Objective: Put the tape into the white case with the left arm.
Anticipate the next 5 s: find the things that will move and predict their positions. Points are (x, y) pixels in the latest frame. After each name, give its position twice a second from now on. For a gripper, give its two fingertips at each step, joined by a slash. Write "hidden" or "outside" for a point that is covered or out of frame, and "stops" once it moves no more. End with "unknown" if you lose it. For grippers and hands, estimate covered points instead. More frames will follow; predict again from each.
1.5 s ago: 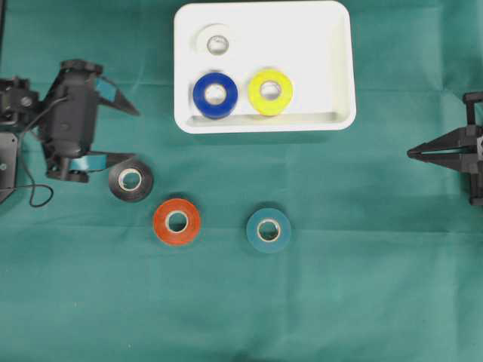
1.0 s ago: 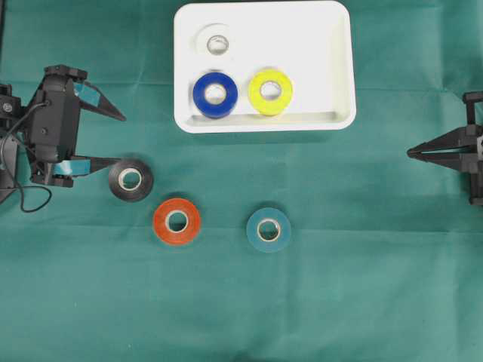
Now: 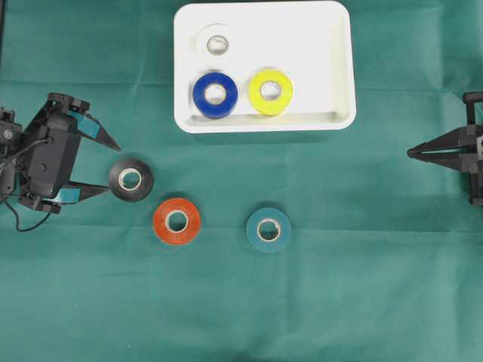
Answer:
black tape roll: (131, 179) (131, 179) (131, 179) (131, 179) (132, 179) (139, 171) (148, 158) (158, 146) (206, 98) (243, 60) (256, 46)
robot's left gripper: (119, 147)/(106, 191) (128, 152)/(116, 194) (134, 149)/(123, 188) (138, 148)/(128, 186) (142, 149)/(134, 183) (138, 160)/(136, 171) (135, 159)/(132, 170) (153, 136)/(151, 148) (213, 76)/(213, 88) (247, 25)/(249, 36) (255, 21)/(257, 32)

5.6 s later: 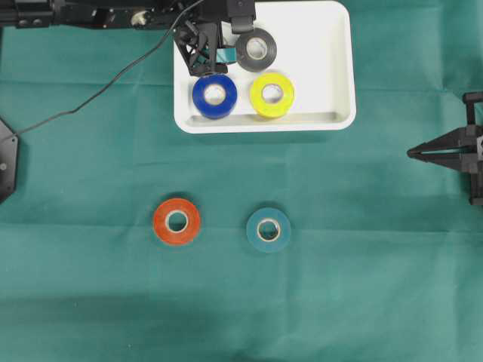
robot's left gripper: (239, 7)/(244, 55) (216, 18)/(220, 68) (182, 62)/(183, 113) (139, 95)/(136, 147) (105, 100)/(102, 153) (103, 107)/(98, 160) (102, 144)/(90, 195) (116, 149)/(104, 199) (157, 169)/(143, 217) (182, 179)/(168, 225) (187, 182)/(173, 227)

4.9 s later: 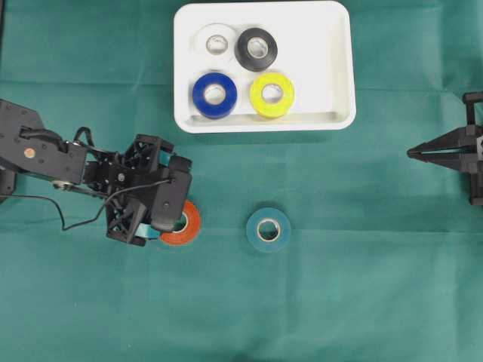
red tape roll: (177, 221) (177, 221) (174, 218) (174, 216) (210, 166) (248, 115) (273, 82) (289, 62) (303, 45) stops
robot's left gripper: (186, 182)/(172, 227) (187, 183)/(174, 226) (183, 197)/(180, 209) (184, 194)/(180, 206) (196, 165)/(193, 178) (251, 99)/(249, 111) (280, 34)/(280, 47) (287, 21)/(287, 47) (277, 21)/(277, 68) (242, 40)/(240, 89) (197, 83)/(194, 132)

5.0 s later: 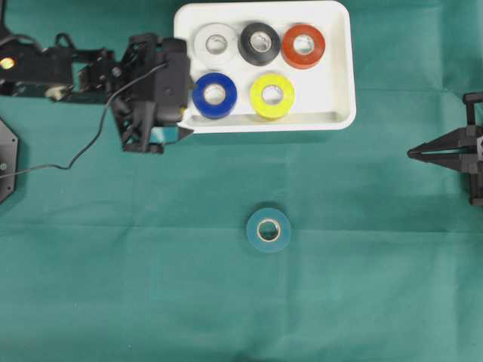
robot's left gripper: (197, 83)/(194, 132) (163, 109)/(156, 159) (144, 127)/(135, 177) (138, 127)/(130, 177) (141, 139)/(131, 188) (178, 157)/(165, 205) (224, 168)/(211, 215) (262, 182)/(248, 229) (283, 190)/(269, 235) (282, 189)/(269, 232) (279, 206)/(276, 217)

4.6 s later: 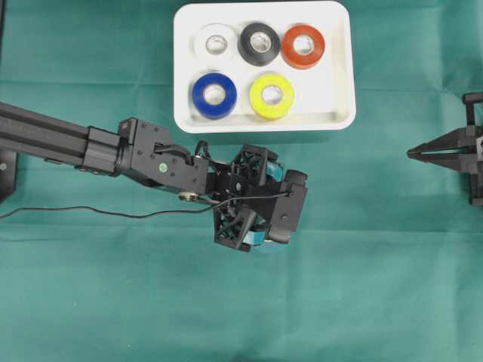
teal tape roll: (269, 230) (270, 223) (277, 198) (294, 143) (309, 107) (319, 99) (311, 107) stops
robot's left gripper: (283, 190)/(270, 232) (279, 205)/(276, 217) (290, 179)/(286, 191) (302, 108)/(298, 120) (318, 75)/(316, 88) (320, 57)/(311, 104) (307, 80)/(295, 126) (268, 111)/(258, 159) (236, 147)/(228, 194) (224, 157)/(216, 204) (190, 151)/(181, 200)

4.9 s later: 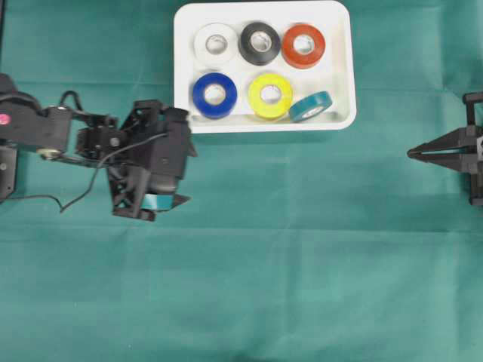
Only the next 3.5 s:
robot's left gripper: (196, 152)/(187, 200) (165, 149)/(156, 197) (132, 141)/(123, 191) (92, 129)/(85, 181) (70, 125)/(64, 177) (68, 124)/(62, 176) (66, 124)/(60, 175) unknown

